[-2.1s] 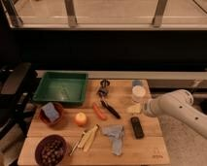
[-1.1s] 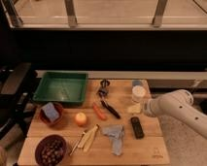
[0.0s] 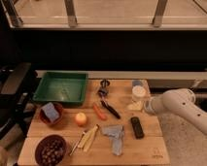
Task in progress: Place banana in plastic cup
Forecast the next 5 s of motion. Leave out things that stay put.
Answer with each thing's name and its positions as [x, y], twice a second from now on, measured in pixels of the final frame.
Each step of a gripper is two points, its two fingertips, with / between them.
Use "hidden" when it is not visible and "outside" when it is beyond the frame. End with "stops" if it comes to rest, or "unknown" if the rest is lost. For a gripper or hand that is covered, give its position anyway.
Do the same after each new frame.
yellow peeled banana: [89, 138] [89, 138] [89, 138] [89, 138] [89, 138] [89, 138] [89, 138] [88, 138] [87, 139] [85, 140] [82, 140]
robot's right gripper: [130, 108]/[149, 113] [116, 113]/[135, 117] [100, 123]/[120, 123] [100, 124]/[119, 124] [92, 130]/[112, 129] [87, 131]/[107, 133] [85, 132]/[105, 135] [82, 133]/[102, 136] [78, 134]/[98, 137] [81, 136]/[94, 138] [86, 138]/[88, 138]

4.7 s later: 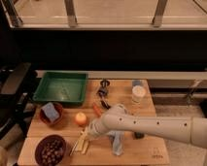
yellow peeled banana: [85, 141] [81, 140] [81, 140] [81, 140] [81, 140] [81, 140] [81, 140] [81, 140] [81, 140] [82, 136] [87, 124]
robot's right gripper: [83, 136]/[91, 137] [87, 138]/[88, 138] [87, 138]/[88, 138] [87, 138]/[88, 138] [87, 138]/[88, 138] [84, 138]/[90, 139] [79, 137]/[96, 139] [80, 137]/[95, 139] [85, 138]/[90, 139] [87, 134]/[88, 135] [89, 121]/[91, 122]

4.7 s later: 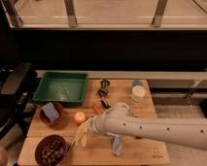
yellow peeled banana: [83, 133] [90, 117] [102, 113] [102, 113] [116, 113] [131, 110] [141, 107] [146, 104] [158, 101] [167, 94] [169, 85]
robot's right gripper: [87, 130]/[88, 130] [95, 114]/[96, 114] [106, 110]/[107, 111] [106, 111]/[107, 111] [122, 111]/[123, 112] [136, 110]/[137, 111] [151, 105]/[152, 106] [151, 104]/[152, 105] [161, 101]/[162, 102] [175, 94]/[176, 95] [175, 86]/[176, 87]

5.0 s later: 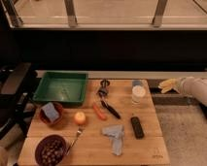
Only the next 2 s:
yellow peeled banana: [169, 85] [159, 83] [148, 80] [142, 80] [140, 80]
robot's right gripper: [175, 86]/[176, 87] [165, 82]/[166, 83] [154, 80]/[155, 81] [143, 77]/[148, 83] [138, 73]/[150, 86]

